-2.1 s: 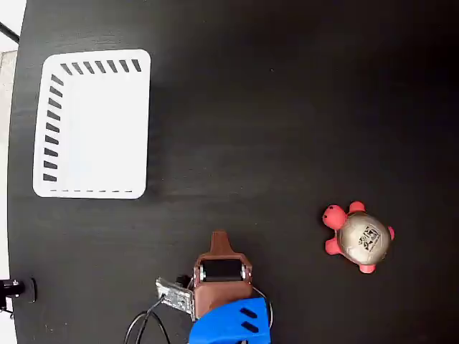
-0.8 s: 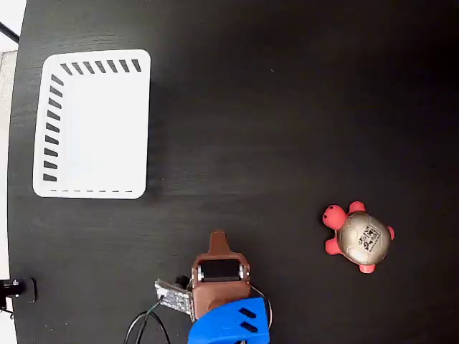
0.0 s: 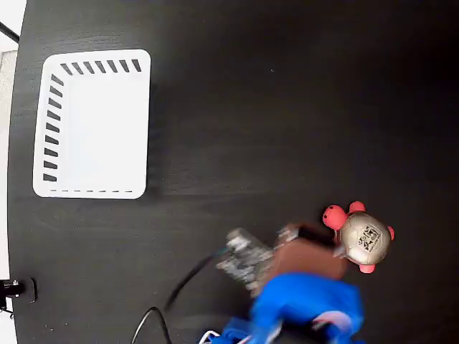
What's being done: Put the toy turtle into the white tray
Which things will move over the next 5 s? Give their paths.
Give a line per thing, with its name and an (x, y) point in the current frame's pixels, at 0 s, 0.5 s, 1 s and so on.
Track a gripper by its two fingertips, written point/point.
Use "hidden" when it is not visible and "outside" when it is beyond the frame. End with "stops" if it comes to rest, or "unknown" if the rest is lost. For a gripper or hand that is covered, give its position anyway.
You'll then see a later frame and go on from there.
red and gold toy turtle: (359, 236) (359, 236) (359, 236) (359, 236) (359, 236) (359, 236) (359, 236) (360, 234) (350, 215) (334, 187) (319, 159)
brown robot gripper: (310, 237)/(308, 242) (355, 257)/(353, 261) (373, 256)/(367, 267) (384, 232)/(363, 272) (387, 225)/(359, 273) (388, 216)/(358, 268) (387, 208)/(356, 262) (383, 212)/(355, 259) (371, 195)/(345, 240) (355, 166)/(331, 212) (340, 137)/(316, 183)

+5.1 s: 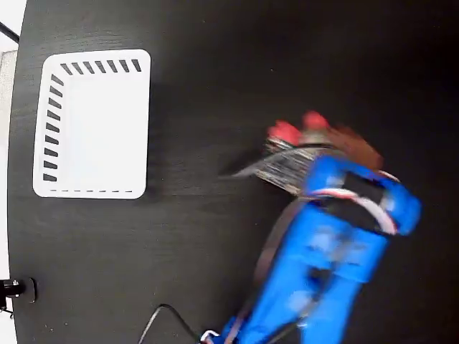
red and gold toy turtle: (315, 151) (182, 101) (78, 91) (87, 104) (84, 121) (92, 119) (100, 115) (103, 112) stops
brown robot gripper: (336, 129)/(312, 176) (195, 68)/(186, 127) (85, 54)/(87, 118) (90, 69)/(91, 128) (85, 90)/(89, 144) (84, 88)/(89, 147) (84, 86)/(89, 147) (82, 97)/(86, 145) (113, 116)/(117, 135) (173, 157)/(174, 164) (204, 203)/(205, 208)

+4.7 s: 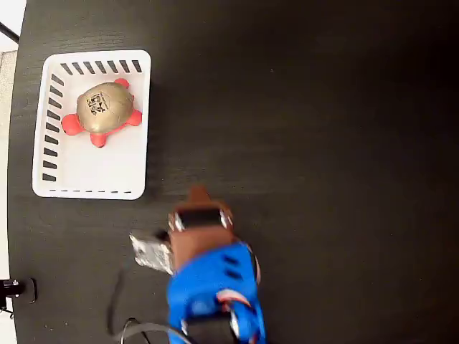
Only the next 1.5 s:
brown robot gripper: (198, 186)/(199, 191) (209, 218)/(210, 222) (212, 231)/(212, 235) (212, 231)/(212, 235)

